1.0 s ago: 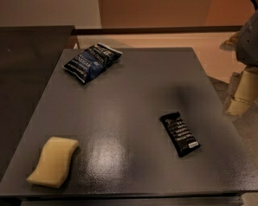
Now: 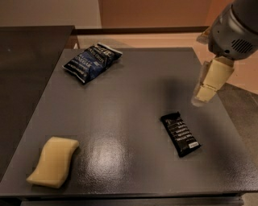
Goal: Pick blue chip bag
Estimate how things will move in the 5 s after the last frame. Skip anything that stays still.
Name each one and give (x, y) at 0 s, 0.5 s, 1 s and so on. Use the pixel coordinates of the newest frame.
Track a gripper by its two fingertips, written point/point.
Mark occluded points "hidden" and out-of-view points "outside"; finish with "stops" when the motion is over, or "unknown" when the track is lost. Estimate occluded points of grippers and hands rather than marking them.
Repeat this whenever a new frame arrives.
blue chip bag: (92, 62) (92, 62) (92, 62) (92, 62) (92, 62) (92, 62) (92, 62) (91, 63) (89, 63) (82, 63) (84, 63)
robot gripper with beige fingers: (197, 104)/(198, 39) (167, 90)/(172, 36) (141, 76)/(151, 33) (126, 66)/(135, 38) (115, 64)/(125, 41) (108, 66)/(116, 45) (101, 69)/(108, 49) (94, 72)/(100, 52) (90, 73)/(95, 54) (94, 66)/(94, 57) (99, 60)/(98, 57)

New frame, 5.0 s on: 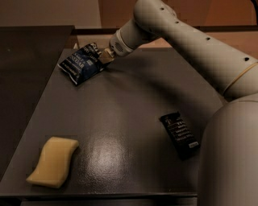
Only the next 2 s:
blue chip bag: (84, 63) (89, 59) (93, 48) (95, 38) (96, 31)
robot gripper with beige fingers: (99, 60)/(98, 57) (104, 51)/(103, 48) (108, 38)/(108, 35) (111, 26)/(110, 24) (112, 17)/(111, 15)

